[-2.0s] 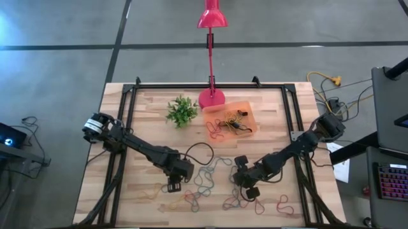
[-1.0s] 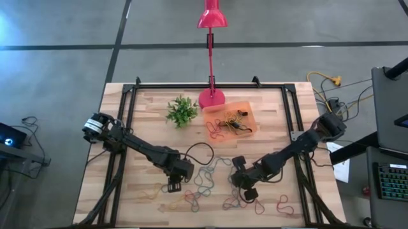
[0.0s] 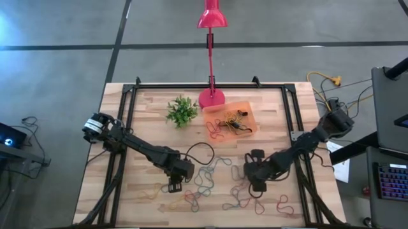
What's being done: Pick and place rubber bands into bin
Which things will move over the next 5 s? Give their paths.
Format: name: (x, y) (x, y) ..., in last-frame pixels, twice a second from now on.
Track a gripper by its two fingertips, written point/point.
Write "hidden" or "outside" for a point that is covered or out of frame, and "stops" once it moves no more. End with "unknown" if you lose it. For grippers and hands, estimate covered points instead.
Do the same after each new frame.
robot's right gripper: (251, 172)/(251, 172) (254, 166)/(254, 166) (252, 169)/(252, 164) (249, 167)/(250, 163) (251, 168)/(251, 168) (248, 165)/(248, 165) (251, 163)/(251, 162) (250, 168)/(250, 163) (250, 168)/(250, 165) (251, 168)/(251, 168) (248, 168)/(248, 168)

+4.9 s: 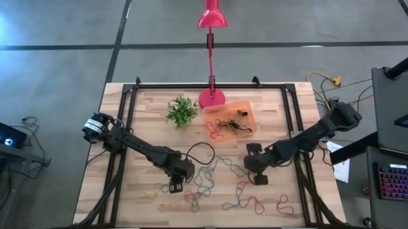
red rubber band: (243, 186) (243, 169) (243, 151) (240, 128) (237, 119) (232, 127) (227, 130) (223, 131) stops
robot's left gripper: (180, 175)/(180, 181) (180, 175)/(180, 181) (180, 175)/(180, 181) (181, 176)/(181, 181) (181, 176)/(181, 181) (183, 172)/(183, 178) (183, 172)/(183, 177) (183, 176)/(183, 181) (182, 173)/(182, 178) (183, 169)/(184, 174) (185, 171)/(185, 171)
robot's right gripper: (249, 168)/(249, 168) (243, 162)/(243, 162) (237, 140)/(237, 140) (239, 111)/(239, 111) (240, 106)/(240, 106) (238, 116)/(240, 110) (234, 135)/(235, 129) (235, 151)/(235, 145) (238, 155)/(238, 151) stops

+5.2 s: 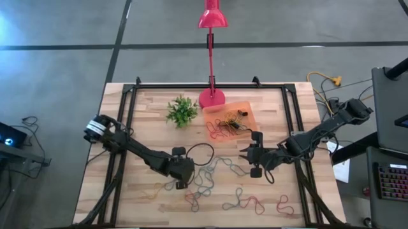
blue-gray rubber band: (173, 183) hidden hidden hidden hidden (219, 122) (221, 123) (222, 127) stops
robot's left gripper: (187, 167)/(187, 167) (191, 157)/(191, 157) (195, 153)/(195, 153) (205, 144)/(205, 144) (216, 122)/(216, 122) (219, 108)/(219, 108) (221, 111)/(221, 111) (222, 115)/(222, 115) (222, 117)/(223, 122) (203, 158)/(203, 164) (184, 174)/(184, 180)

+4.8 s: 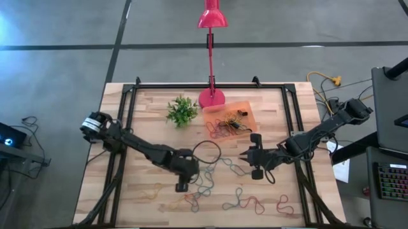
gray rubber band: (244, 170) (244, 170) (244, 170) (244, 170) (242, 170) (239, 169) (236, 168) (234, 169) (233, 167) (231, 164) (229, 160)
robot's left gripper: (194, 173)/(193, 179) (185, 174)/(185, 180) stops
robot's right gripper: (240, 157)/(239, 155) (240, 170)/(239, 168) (239, 179)/(238, 173) (246, 176)/(245, 168) (241, 168)/(241, 162) (238, 169)/(238, 165) (235, 173)/(235, 173) (229, 180)/(229, 180) (228, 167)/(228, 167) (229, 154)/(229, 154) (229, 145)/(229, 145)

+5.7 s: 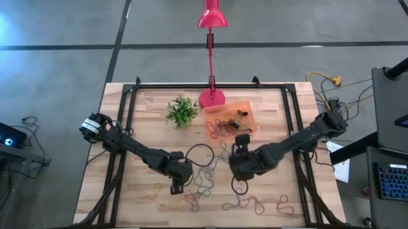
gray rubber band: (227, 154) (228, 153) (228, 153) (228, 153) (228, 153) (228, 153) (228, 153) (229, 155) (231, 145) (235, 131) (237, 126)
robot's right gripper: (235, 154)/(235, 154) (241, 164)/(239, 160) (238, 163)/(236, 159) (236, 162)/(234, 158) (237, 162)/(236, 159) (236, 160)/(234, 157) (234, 156)/(234, 156) (231, 145)/(231, 145) (234, 122)/(234, 122) (240, 107)/(240, 107) (240, 119)/(240, 116)

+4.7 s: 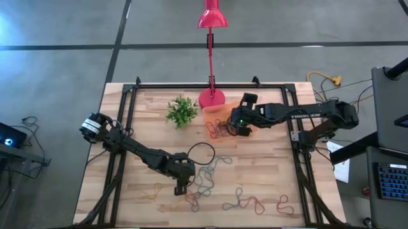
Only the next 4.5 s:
robot's left gripper: (191, 176)/(191, 182) (193, 176)/(193, 182) (199, 171)/(199, 177) (203, 166)/(202, 172) (205, 166)/(204, 171) (208, 162)/(207, 167) (205, 163)/(206, 168) (208, 166)/(208, 166) (211, 162)/(211, 162) (212, 166)/(212, 166)
robot's right gripper: (238, 112)/(238, 112) (239, 120)/(241, 115) (240, 138)/(240, 132) (246, 179)/(244, 172) (250, 185)/(249, 180) (249, 185)/(249, 180) (249, 185)/(249, 180) (249, 185)/(249, 180) (249, 185)/(249, 180) (248, 181)/(248, 177)

